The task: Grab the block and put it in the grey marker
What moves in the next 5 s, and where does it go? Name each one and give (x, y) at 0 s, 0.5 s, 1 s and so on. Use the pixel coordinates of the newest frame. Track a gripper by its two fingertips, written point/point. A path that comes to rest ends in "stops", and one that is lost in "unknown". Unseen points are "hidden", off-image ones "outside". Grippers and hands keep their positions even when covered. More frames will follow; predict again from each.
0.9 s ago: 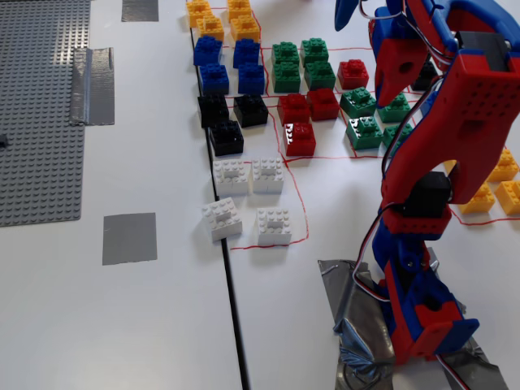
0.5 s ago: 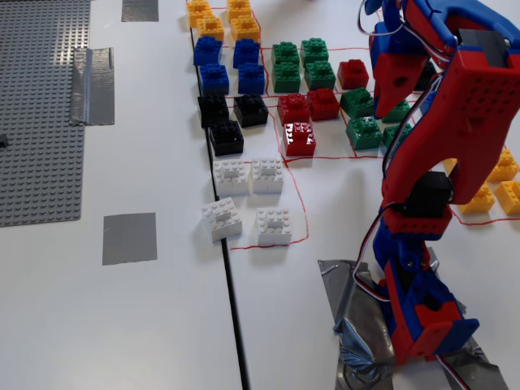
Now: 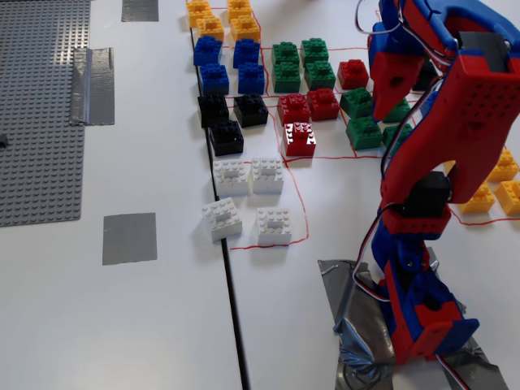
red block: (299, 139) (299, 139) (299, 139) (299, 139) (299, 140) (290, 139) (248, 112) (181, 121) (119, 178) (117, 224) (125, 231)
red block: hidden (392, 73) (392, 73) (392, 73) (392, 73) (392, 73) hidden hidden (362, 10) stops
left gripper: (375, 99)/(376, 121) (338, 102)/(337, 126) (317, 116)/(319, 142) (301, 125)/(306, 152) (297, 129)/(300, 155) (287, 127)/(292, 149) (240, 99)/(257, 124) (165, 111)/(199, 132) (96, 174)/(142, 182) (93, 223)/(137, 225) (79, 217)/(132, 221)
right gripper: outside outside outside outside outside outside outside outside (366, 22)/(360, 3) (360, 16)/(357, 1) (351, 22)/(353, 9)

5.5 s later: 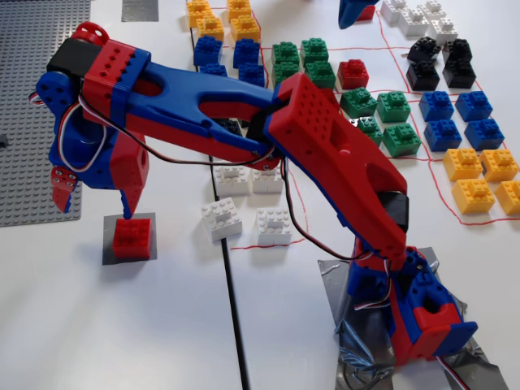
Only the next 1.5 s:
left gripper: (64, 212)/(128, 218) (150, 131)/(168, 138) (256, 85)/(262, 94) (342, 71)/(346, 83)

